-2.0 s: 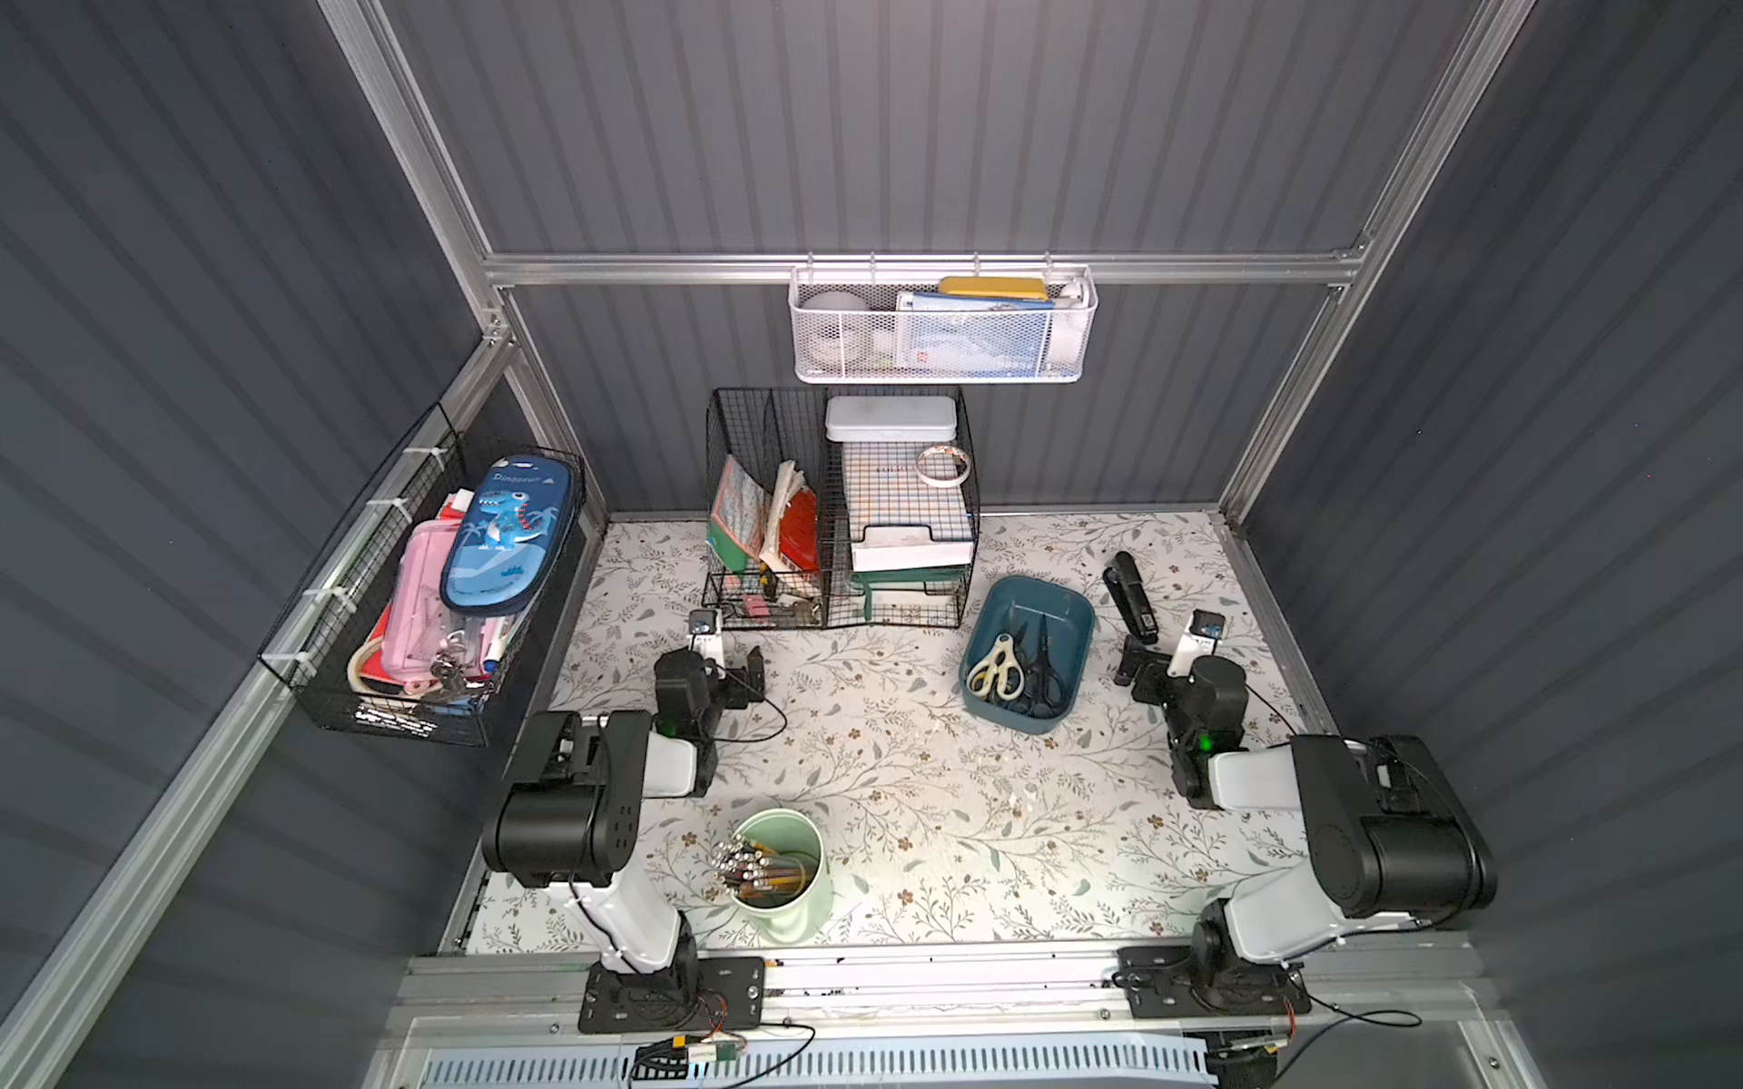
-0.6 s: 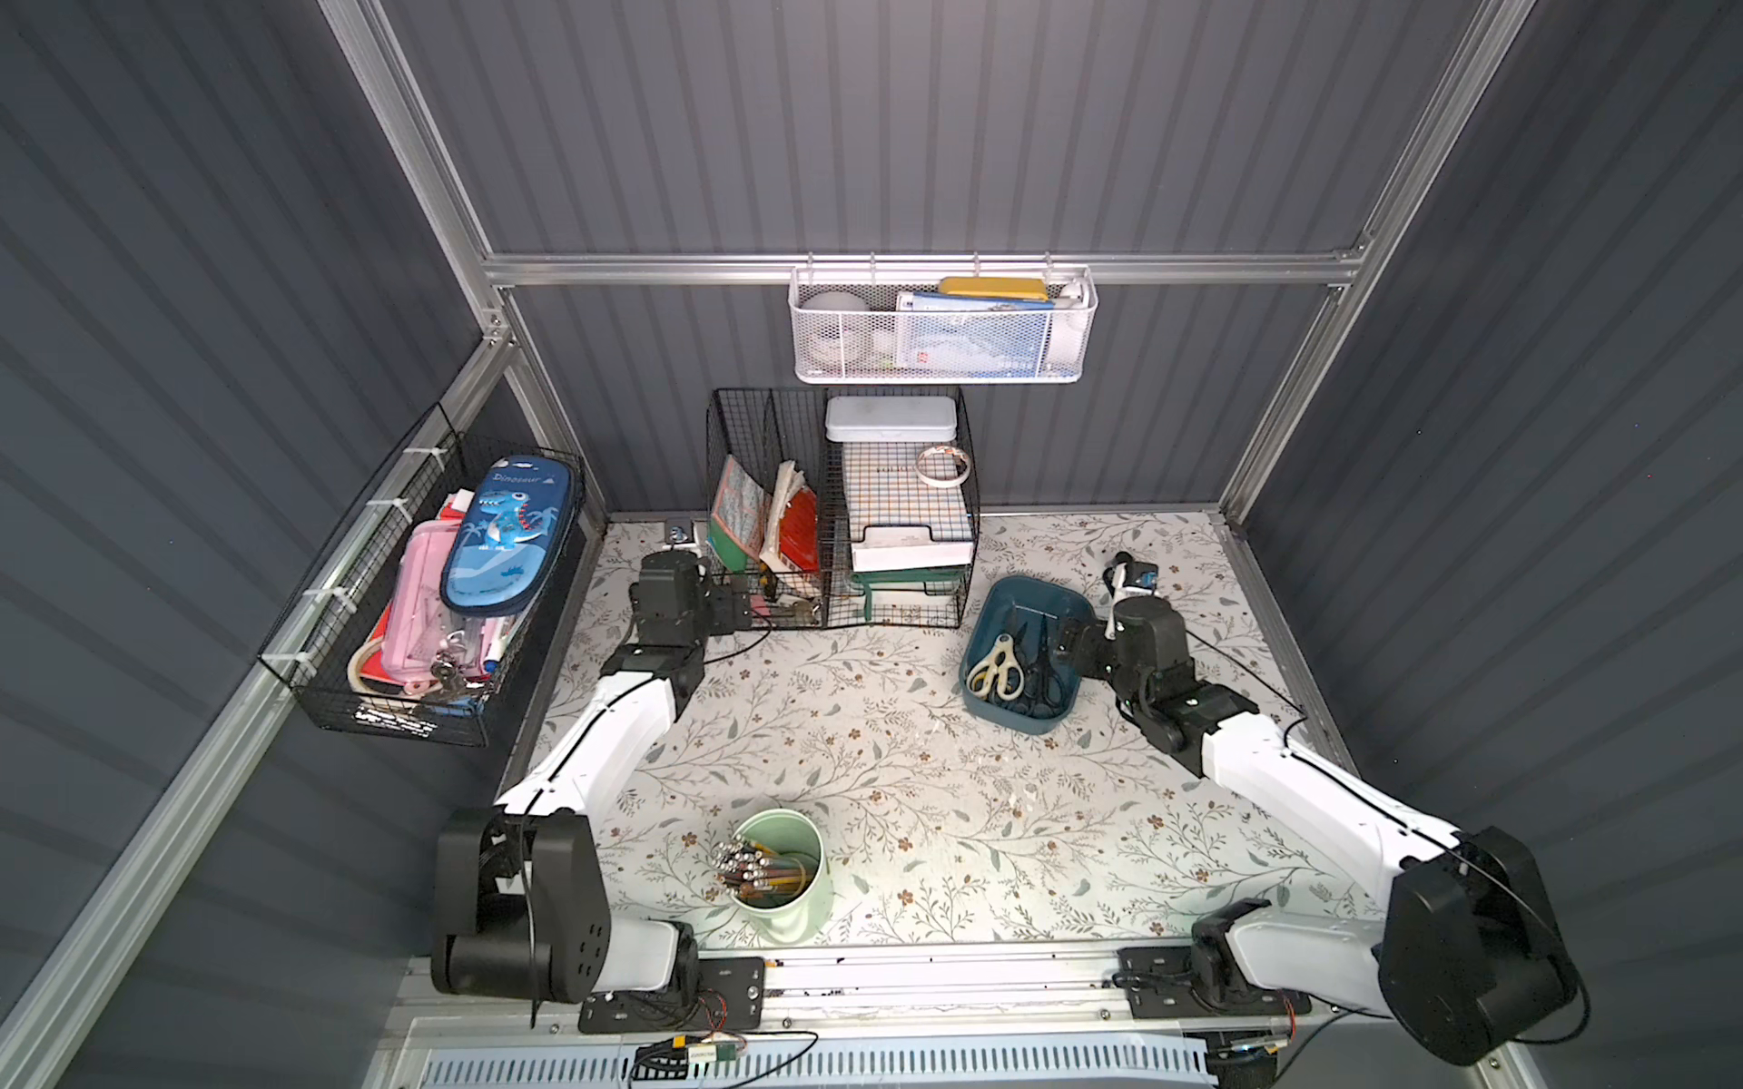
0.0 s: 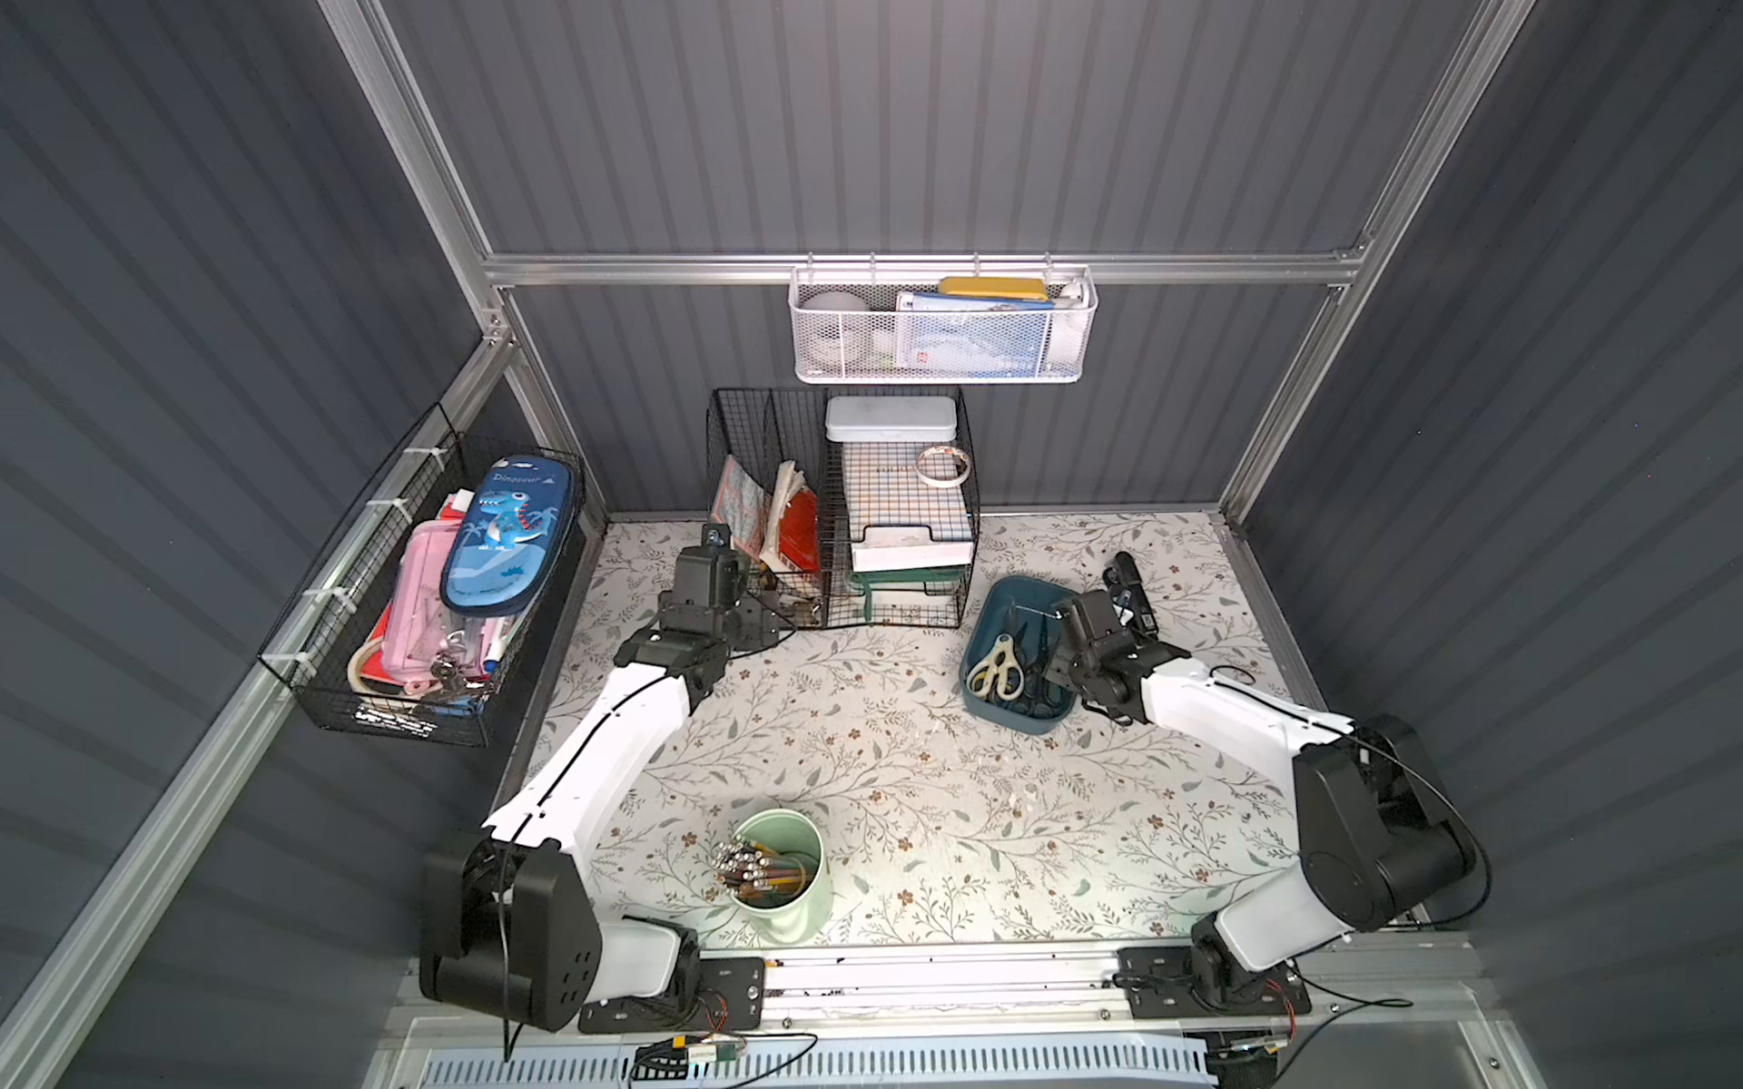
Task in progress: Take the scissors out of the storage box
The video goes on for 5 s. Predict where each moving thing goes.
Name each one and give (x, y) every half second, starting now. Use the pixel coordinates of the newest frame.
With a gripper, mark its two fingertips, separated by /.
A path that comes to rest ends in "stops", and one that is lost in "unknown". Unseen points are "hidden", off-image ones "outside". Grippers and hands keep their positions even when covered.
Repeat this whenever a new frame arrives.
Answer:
teal storage box: (1027, 653) (1029, 647) (1035, 618) (1030, 596) stops
cream-handled scissors: (999, 662) (1004, 655) (1010, 630) (1007, 610) (1002, 607) (1002, 607) (1000, 607) (999, 602) (983, 604) stops
small black-handled scissors: (1035, 678) (1037, 672) (1045, 641) (1042, 618) (1038, 615) (1038, 615) hidden hidden hidden hidden hidden
large black scissors: (1043, 670) (1045, 662) (1051, 632) (1045, 607) (1040, 604) (1040, 604) (1040, 604) (1040, 604) hidden hidden hidden
left gripper: (776, 634)/(773, 613) (778, 643)/(775, 619) (777, 647)/(774, 623) (776, 649)/(773, 625) (776, 652)/(773, 627) (780, 651)/(777, 627) (787, 647)/(785, 622) (808, 647)/(807, 623) (857, 644)/(861, 614) (894, 645)/(900, 612) (921, 648)/(928, 615)
right gripper: (1049, 683)/(1051, 659) (1059, 673)/(1063, 653) (1069, 639)/(1073, 622) (1072, 608)/(1074, 590) (1050, 598)/(1053, 577) (1023, 603)/(1024, 581) (1020, 616)/(1018, 597) (1015, 615)/(1014, 600) (997, 620)/(997, 606) stops

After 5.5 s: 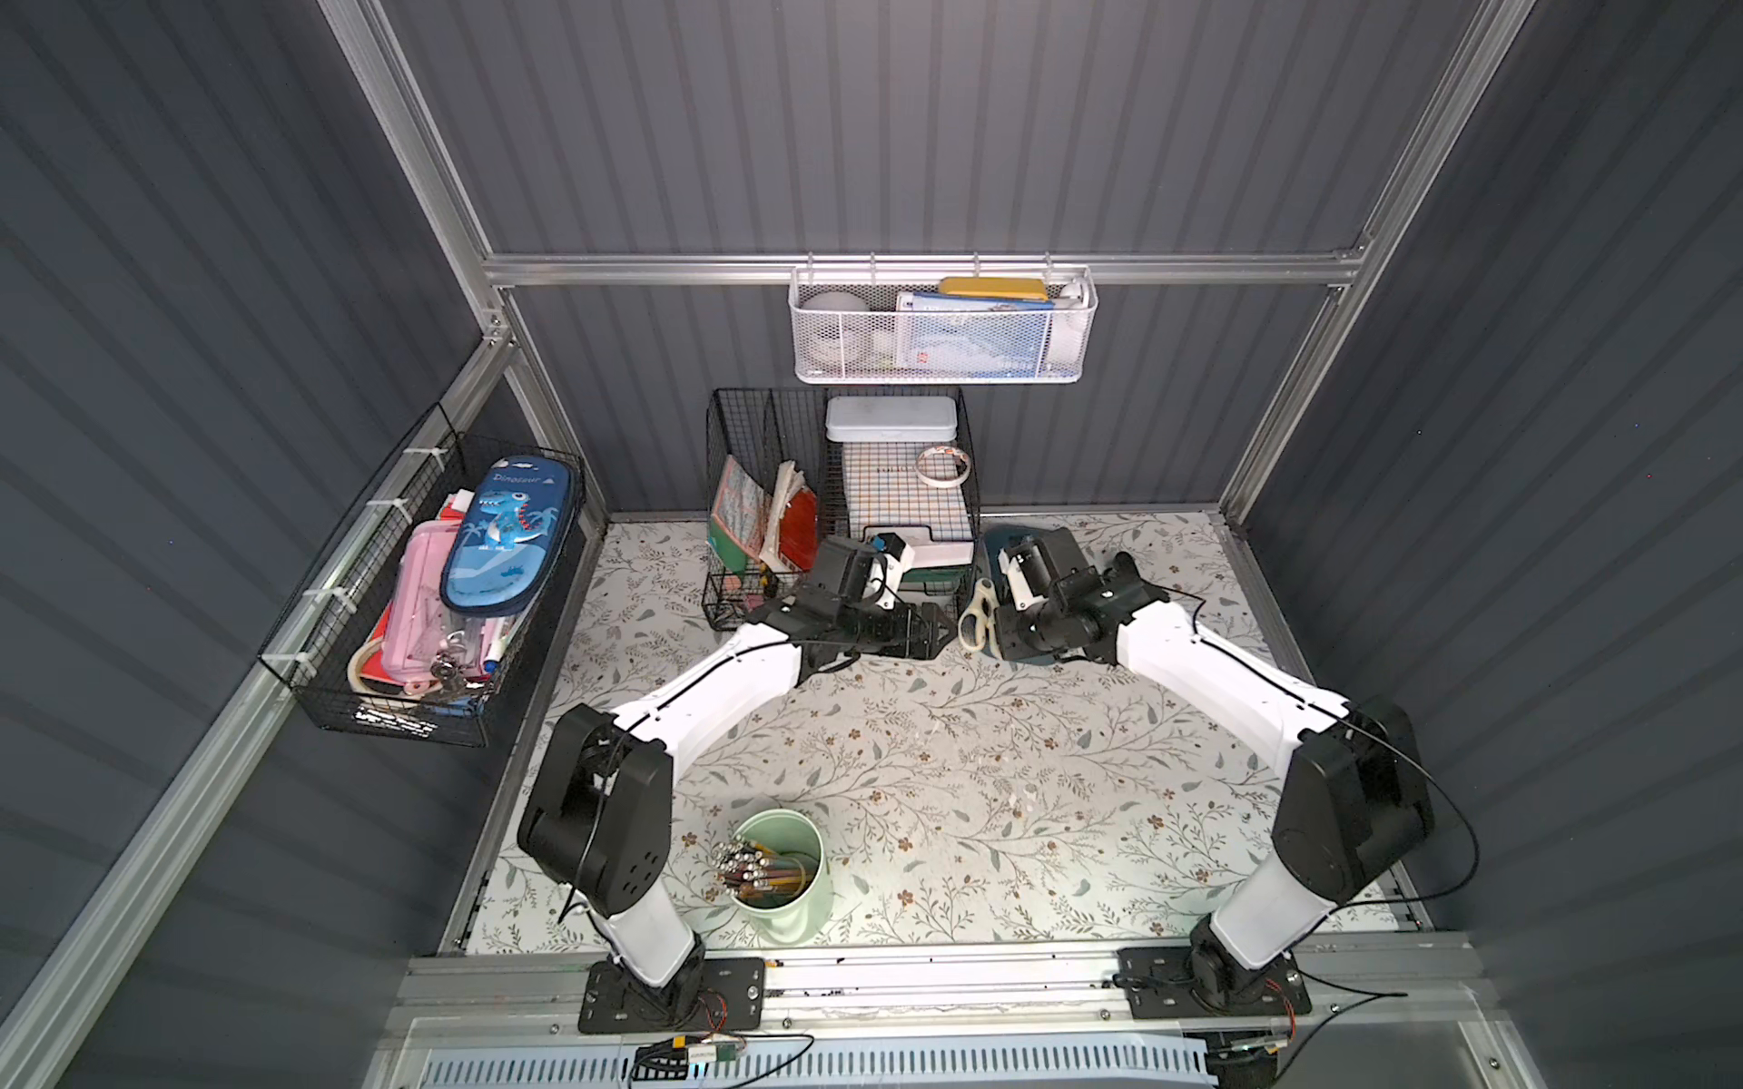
cream-handled scissors: (978, 615) (968, 632) (954, 651) (929, 664) (870, 687) (812, 715) (810, 728) stops
left gripper: (945, 651)/(953, 618) (959, 652)/(964, 631) (952, 664)/(953, 649) (932, 676)/(932, 663) (876, 694)/(874, 683) (823, 721)/(816, 708) (817, 726)/(809, 703) (808, 701)/(802, 669) (812, 679)/(810, 649) (825, 681)/(825, 651) (825, 681)/(825, 651)
right gripper: (991, 632)/(991, 618) (980, 656)/(979, 643) (967, 680)/(965, 665) (948, 695)/(947, 673) (944, 694)/(943, 664) (959, 685)/(957, 655) (987, 669)/(985, 640) (1047, 635)/(1047, 609) (1084, 611)/(1086, 588) stops

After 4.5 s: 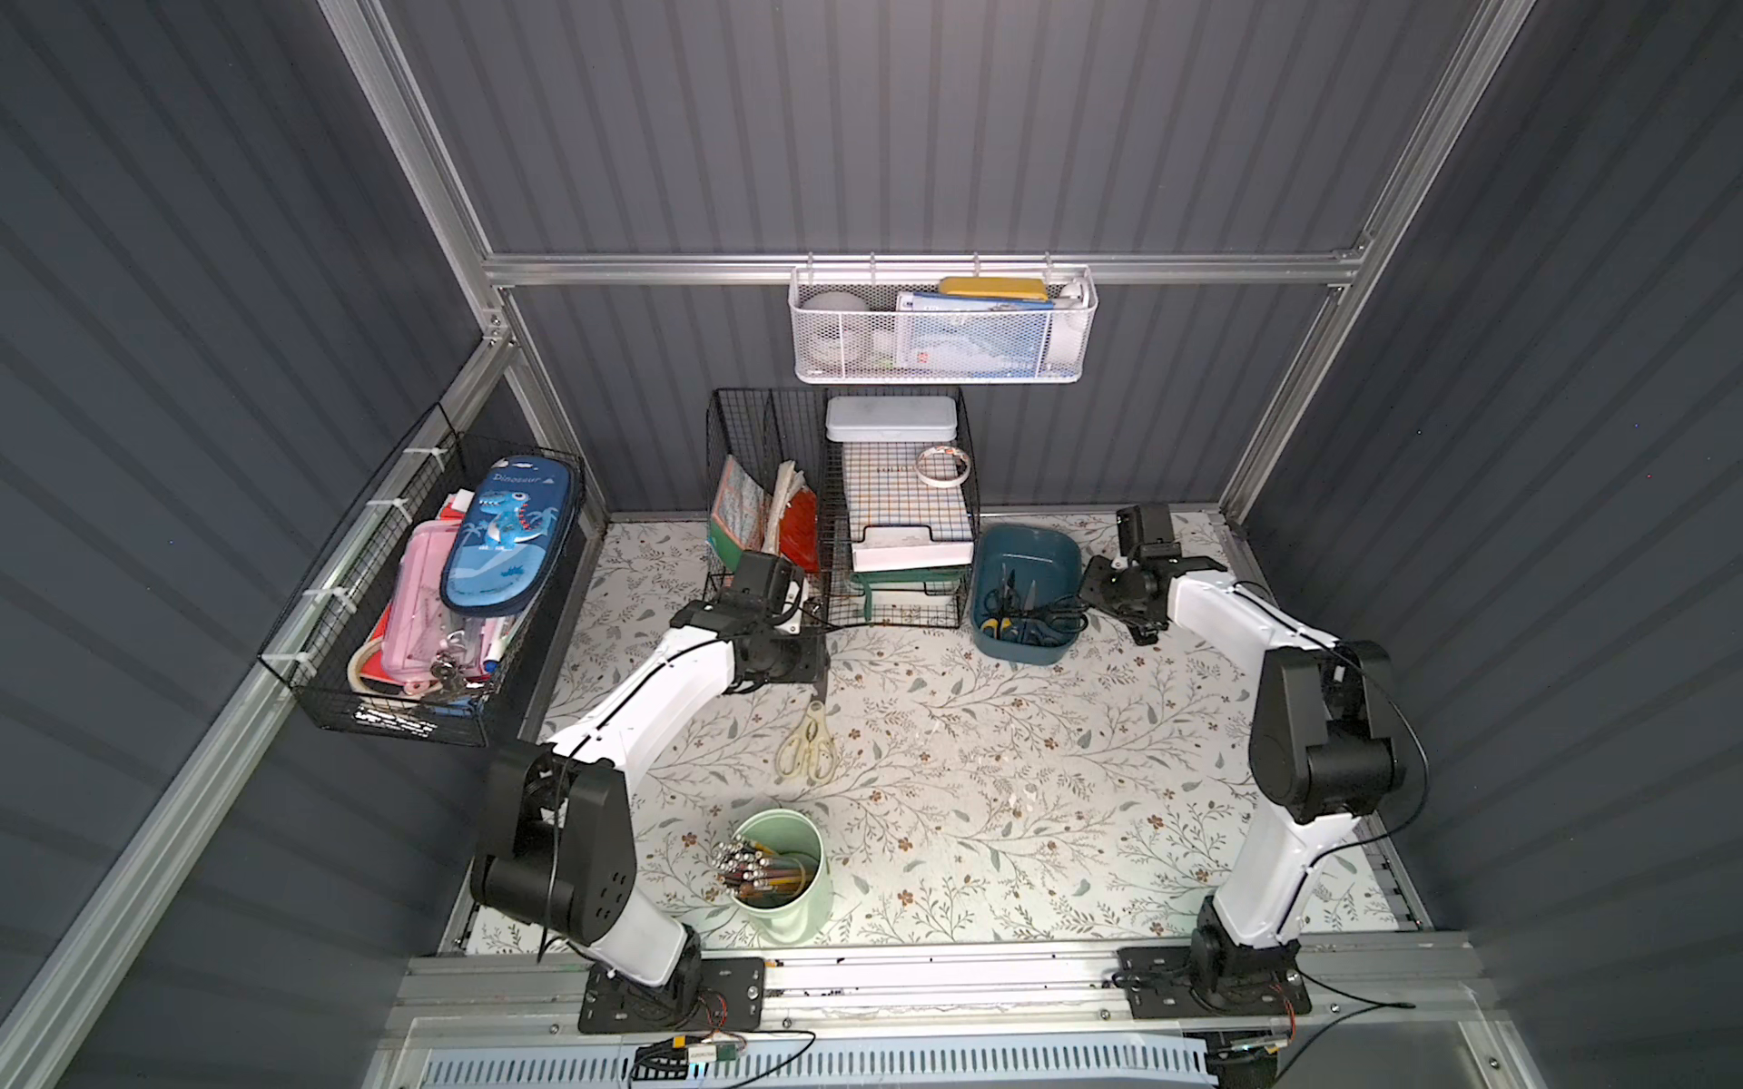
right gripper: (1079, 602)/(1084, 580) (1076, 607)/(1081, 585) (1079, 591)/(1084, 566) (1051, 588)/(1059, 564) (1043, 626)/(1040, 602) (1019, 623)/(1013, 602) (1015, 610)/(1015, 586) stops

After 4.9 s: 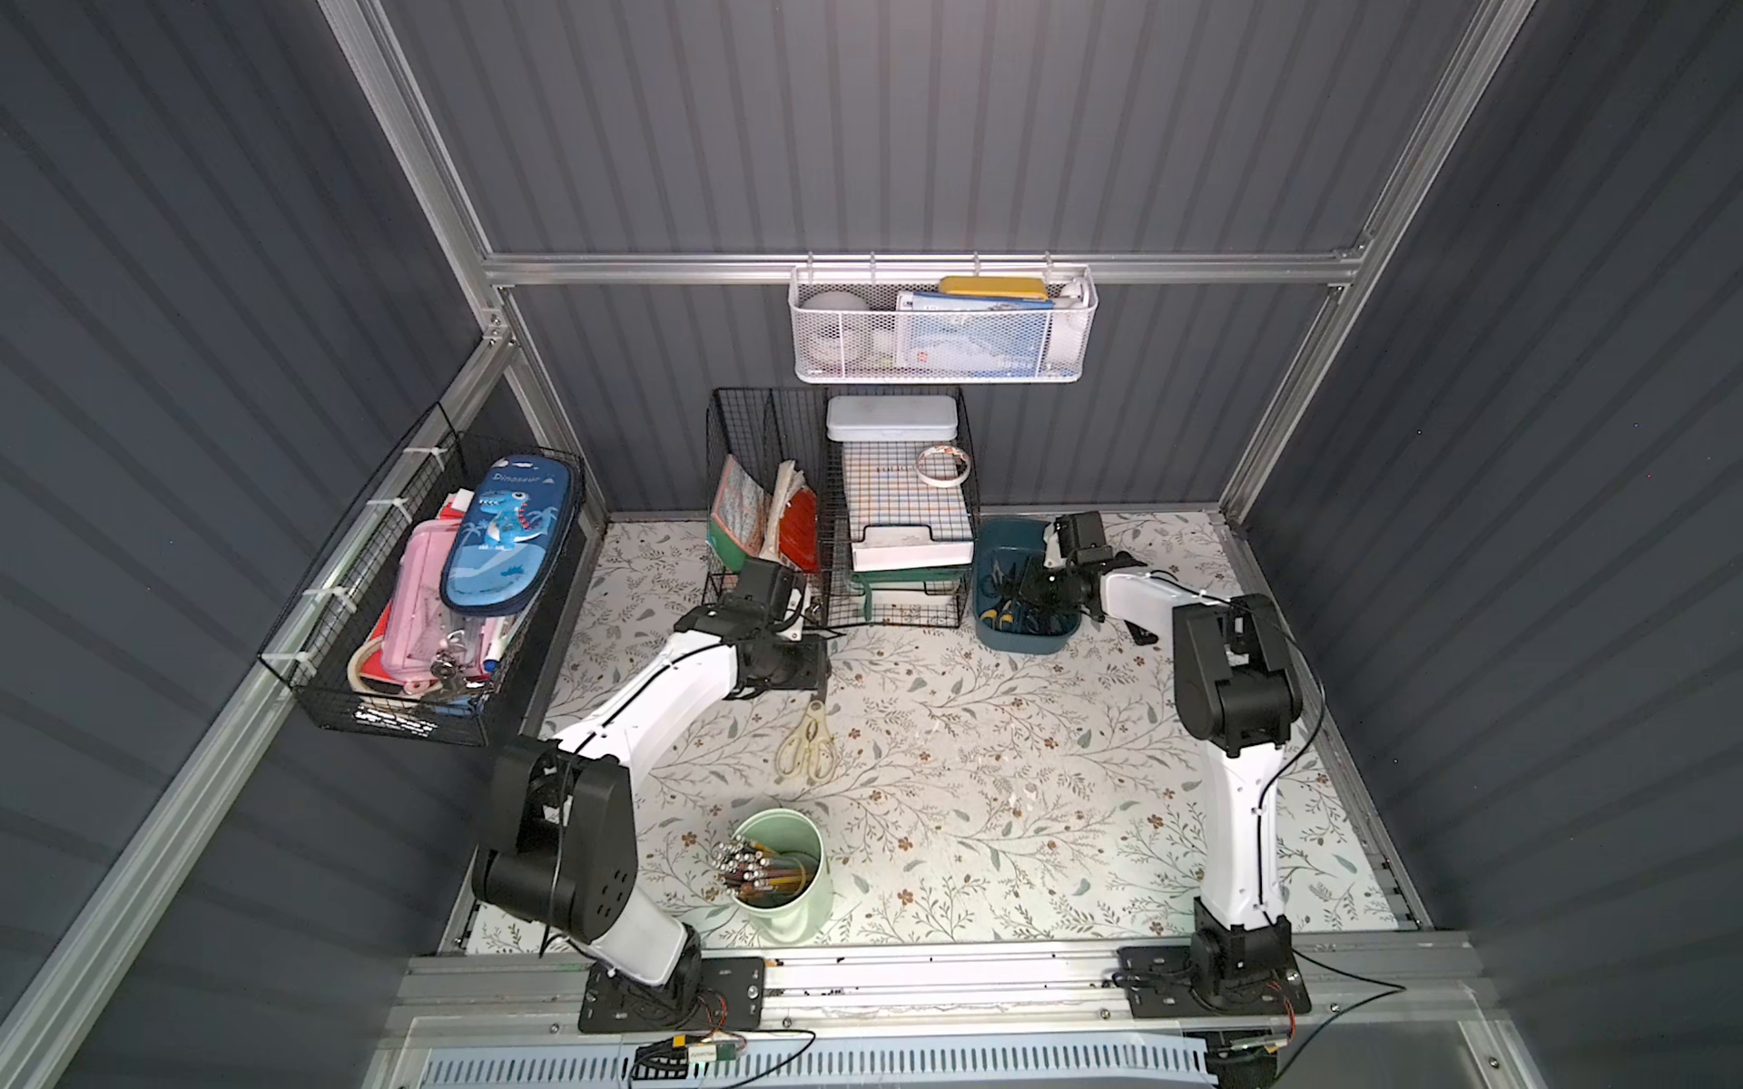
small black-handled scissors: (1016, 591) (1016, 591) (1016, 591) (1017, 591) (1018, 591) (1006, 609) (990, 632) (963, 656) (931, 665) (920, 677) (917, 725)
left gripper: (828, 686)/(828, 656) (828, 687)/(828, 657) (828, 689)/(828, 659) (828, 687)/(828, 657) (828, 686)/(828, 656) (862, 685)/(865, 656) (906, 684)/(912, 656) (934, 688)/(941, 662) (932, 685)/(934, 665) (919, 685)/(919, 674) (896, 708)/(896, 695)
right gripper: (1016, 599)/(1019, 577) (1005, 602)/(1005, 580) (995, 601)/(995, 580) (1000, 600)/(1000, 583) (1004, 599)/(1004, 585) (999, 618)/(999, 604) (991, 642)/(991, 628) (970, 670)/(970, 656) (937, 682)/(938, 666) stops

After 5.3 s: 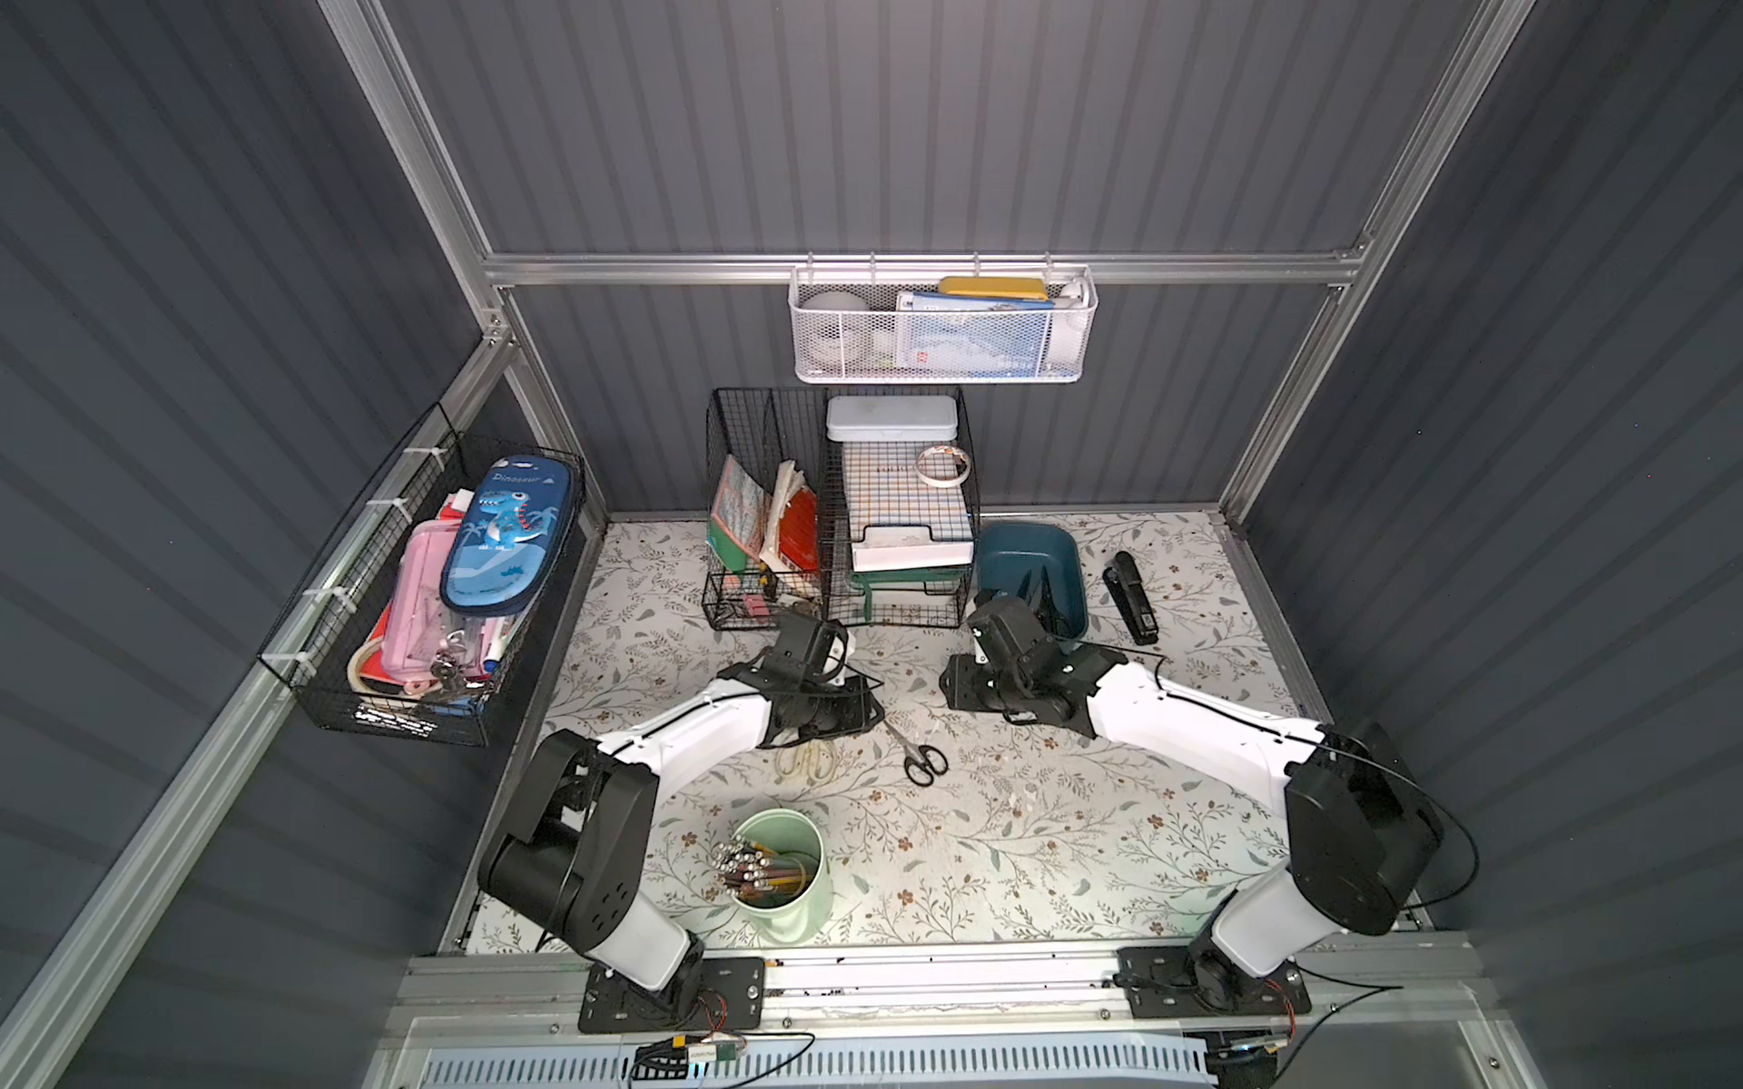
small black-handled scissors: (915, 754) (915, 754) hidden hidden hidden hidden (888, 749) hidden hidden hidden (866, 741)
left gripper: (882, 721)/(882, 708) (861, 667)/(861, 637) (817, 651)/(814, 623) stops
right gripper: (945, 697)/(945, 670) (912, 757)/(910, 735) (915, 776)/(904, 754) (893, 773)/(883, 752) (871, 771)/(862, 749) (871, 764)/(863, 741) (877, 759)/(869, 735) (876, 768)/(868, 743) (872, 767)/(864, 743) (860, 764)/(854, 739) (875, 738)/(871, 712)

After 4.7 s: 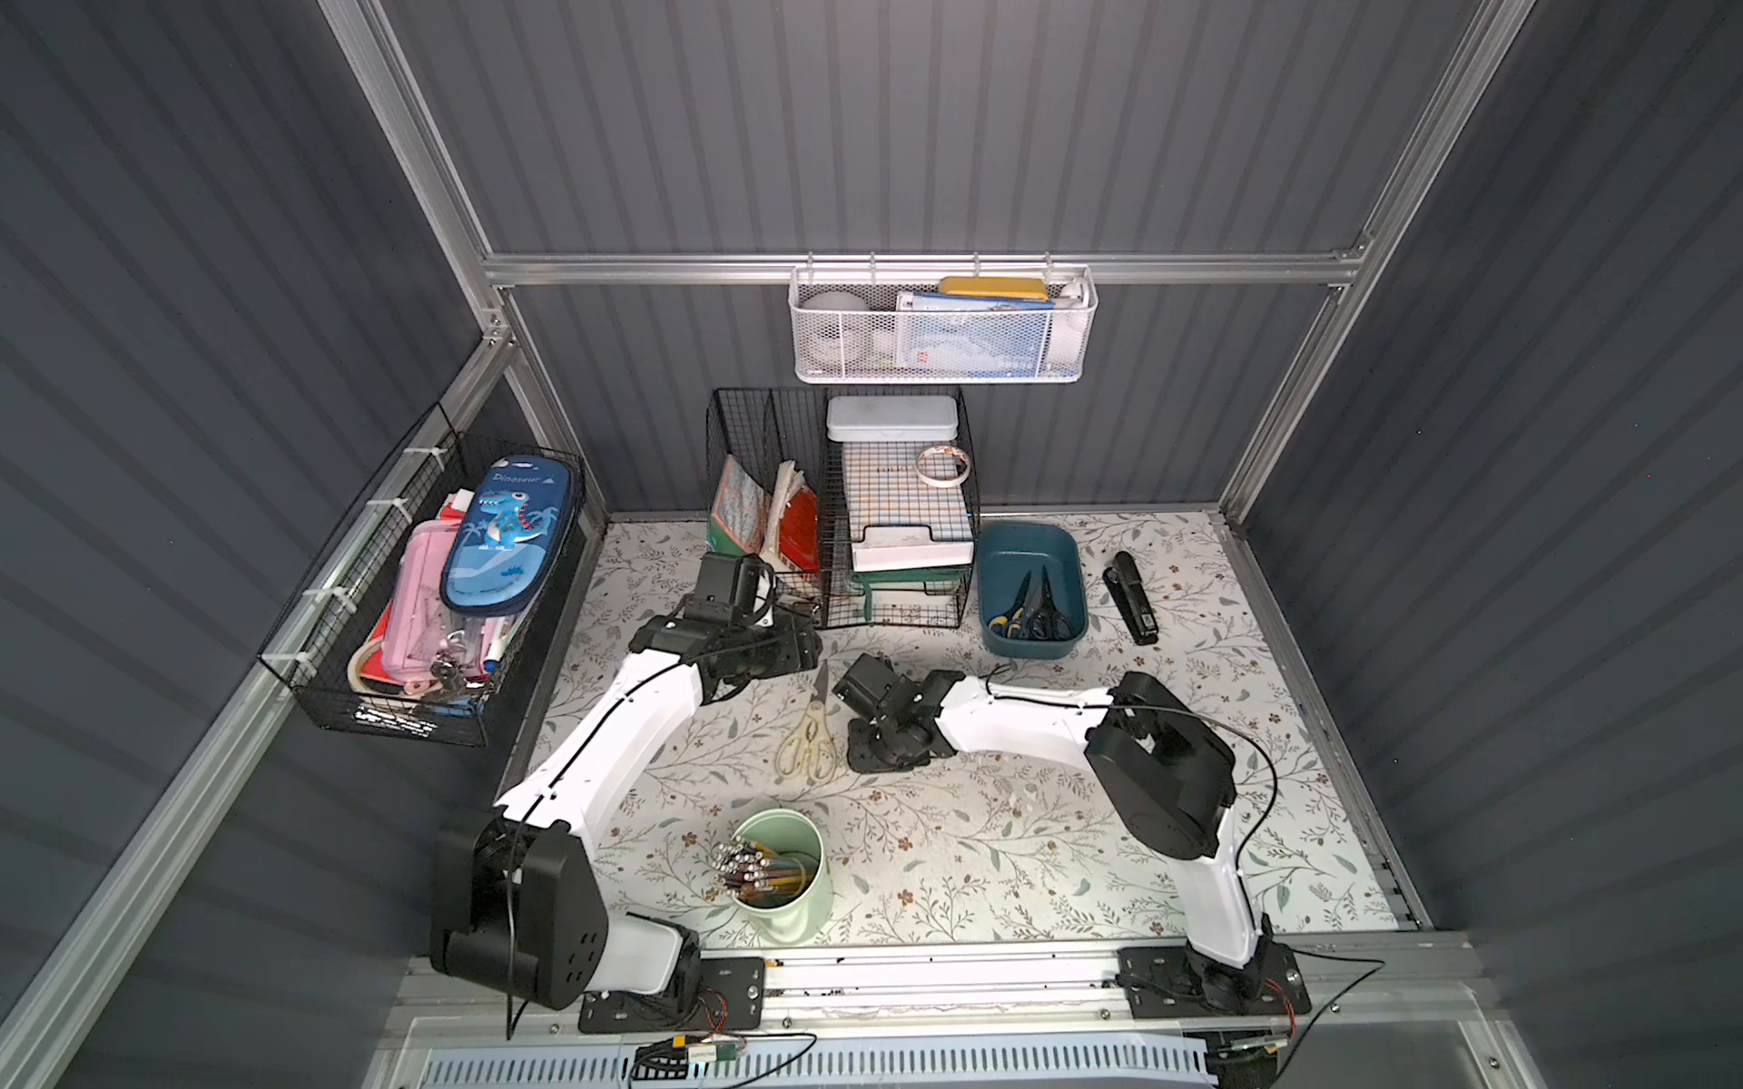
left gripper: (817, 664)/(814, 637) (817, 664)/(814, 637) (863, 686)/(869, 656) (867, 684)/(872, 654) (870, 682)/(876, 652) (871, 678)/(877, 648) (871, 674)/(877, 645) (871, 672)/(877, 643) (871, 672)/(877, 643) (871, 672)/(877, 643) (898, 669)/(908, 639)
right gripper: (855, 762)/(850, 738) (888, 721)/(885, 694) (1008, 632)/(1010, 607) (1008, 620)/(1016, 607) (1008, 609)/(1022, 607) (1014, 601)/(1031, 604) (1024, 594)/(1042, 599) (1026, 606)/(1045, 611) (1028, 613)/(1045, 618) (1025, 604)/(1041, 609) (1032, 584)/(1046, 590)

